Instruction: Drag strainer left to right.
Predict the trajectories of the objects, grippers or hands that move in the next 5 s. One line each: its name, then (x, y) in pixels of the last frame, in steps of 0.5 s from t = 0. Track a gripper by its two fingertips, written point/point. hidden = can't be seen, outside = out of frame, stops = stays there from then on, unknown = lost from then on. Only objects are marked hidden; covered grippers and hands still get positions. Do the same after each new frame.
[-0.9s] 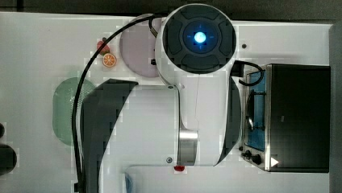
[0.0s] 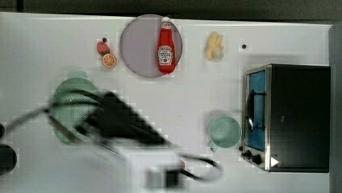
green oval strainer: (77, 111) (77, 111) (77, 111) (77, 111) (78, 111) (84, 110) (101, 113) (124, 114) (152, 113) (170, 113) (186, 114)
gripper: (145, 152)/(110, 120) (68, 140)/(46, 118) (56, 135)/(49, 109) (76, 122)/(75, 99) (94, 127)/(95, 106) (100, 123)/(100, 102) (117, 130)/(118, 108) (143, 127)/(144, 105) (167, 126)/(168, 105) (187, 125)/(188, 104) (201, 128)/(201, 106)

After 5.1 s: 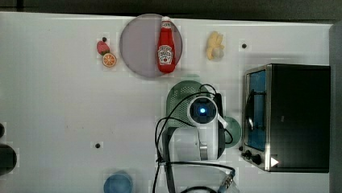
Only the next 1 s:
gripper: (202, 127)/(200, 105) (198, 119)/(192, 96) (176, 130)/(165, 103)

